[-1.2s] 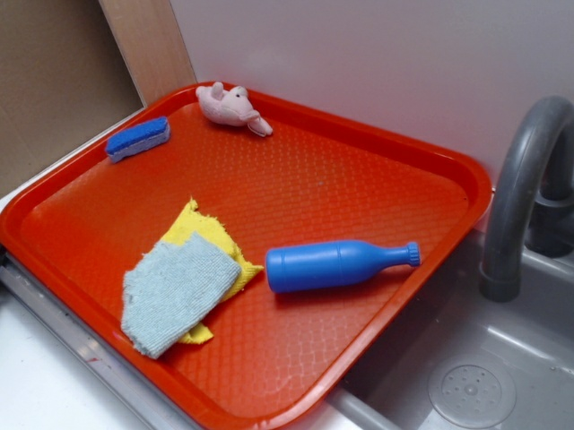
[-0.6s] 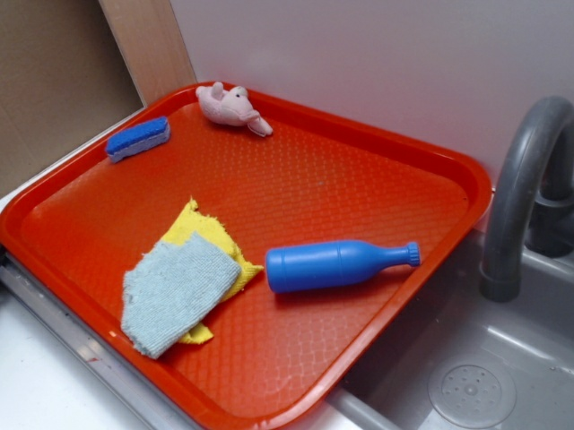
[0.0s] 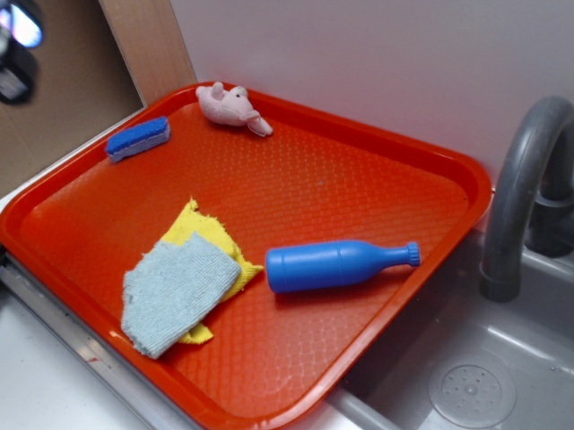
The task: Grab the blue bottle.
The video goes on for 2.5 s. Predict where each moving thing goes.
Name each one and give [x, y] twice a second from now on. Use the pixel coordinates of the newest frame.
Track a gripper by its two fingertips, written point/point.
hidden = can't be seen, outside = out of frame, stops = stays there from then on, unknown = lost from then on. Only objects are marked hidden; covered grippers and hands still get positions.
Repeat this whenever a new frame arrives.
blue plastic bottle: [334, 264] [334, 264] [336, 264] [325, 256] [304, 242] [288, 230]
robot's right gripper: [28, 27]/[24, 68] [171, 108]/[163, 157] [282, 210]/[276, 270] [314, 267]/[309, 333] [314, 275]/[316, 329] [244, 184]/[261, 225]

